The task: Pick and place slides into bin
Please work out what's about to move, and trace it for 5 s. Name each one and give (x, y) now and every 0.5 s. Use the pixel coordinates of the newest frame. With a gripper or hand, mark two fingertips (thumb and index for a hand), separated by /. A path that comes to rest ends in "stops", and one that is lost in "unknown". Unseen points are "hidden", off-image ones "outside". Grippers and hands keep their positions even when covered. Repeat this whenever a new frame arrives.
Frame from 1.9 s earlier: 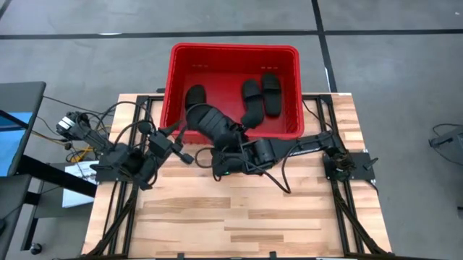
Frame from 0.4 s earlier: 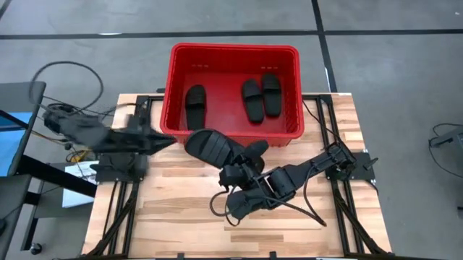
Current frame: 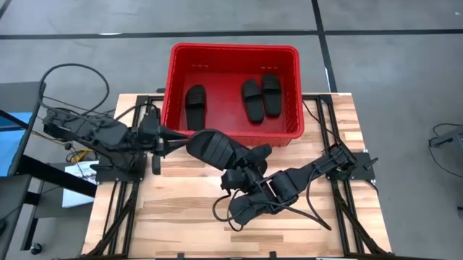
black slide sandal: (225, 155) (236, 150) (228, 157) (234, 156) (239, 153) (243, 150) (240, 141) (231, 129) (222, 117) (217, 108) (214, 100)
robot's left gripper: (188, 136)/(188, 140) (197, 141)/(197, 148) (188, 132)/(188, 140) (196, 144)/(196, 151) (201, 146)/(200, 154) (211, 149)/(211, 150) (204, 134)/(204, 135) (193, 122)/(193, 123) (186, 109)/(186, 109) (181, 90)/(181, 90) (185, 67)/(185, 68)
robot's right gripper: (232, 141)/(232, 141) (233, 139)/(233, 139) (233, 145)/(233, 145) (234, 144)/(234, 144) (234, 143)/(234, 143) (234, 143)/(234, 143) (232, 141)/(234, 139) (232, 142)/(235, 137) (238, 136)/(240, 128) (246, 119)/(249, 109) (252, 102)/(257, 89)

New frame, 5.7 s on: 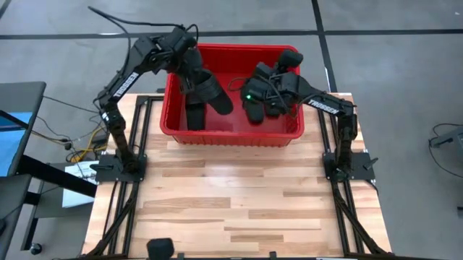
black slide sandal: (210, 90) (210, 97) (211, 102) (213, 106) stops
human hand: outside outside (142, 247)/(166, 249) (153, 237)/(178, 246) (157, 230)/(182, 240) (159, 225)/(184, 234) (162, 219)/(187, 229) (160, 219)/(186, 227) (157, 220)/(184, 226) (152, 225)/(182, 223) outside
robot's left gripper: (193, 71)/(193, 71) (195, 76)/(195, 76) (202, 81)/(202, 81) (210, 84)/(210, 84) (213, 82)/(213, 82) (212, 79)/(212, 80) (213, 79)/(213, 80) (214, 78)/(213, 82) (213, 76)/(211, 82) (209, 72)/(208, 79) (214, 61)/(214, 68)

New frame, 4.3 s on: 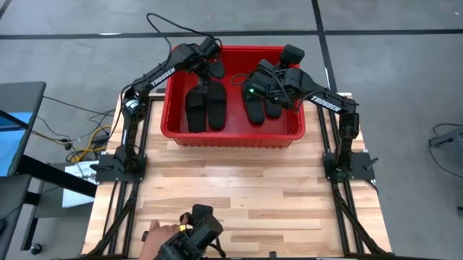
robot's left gripper: (210, 74)/(209, 80) (213, 65)/(213, 72) (204, 64)/(202, 72) (185, 63)/(181, 74) (169, 56)/(173, 65) (164, 88)/(168, 95) (163, 115)/(165, 122) (160, 119)/(163, 125) (169, 129)/(172, 134) stops
robot's right gripper: (279, 62)/(287, 50) (280, 61)/(288, 49) (256, 86)/(261, 70) (277, 120)/(270, 101) (298, 158)/(284, 137) (318, 174)/(303, 156) (326, 187)/(313, 172) (324, 192)/(312, 179) (324, 194)/(312, 181) (308, 189)/(299, 176) (306, 190)/(296, 178)

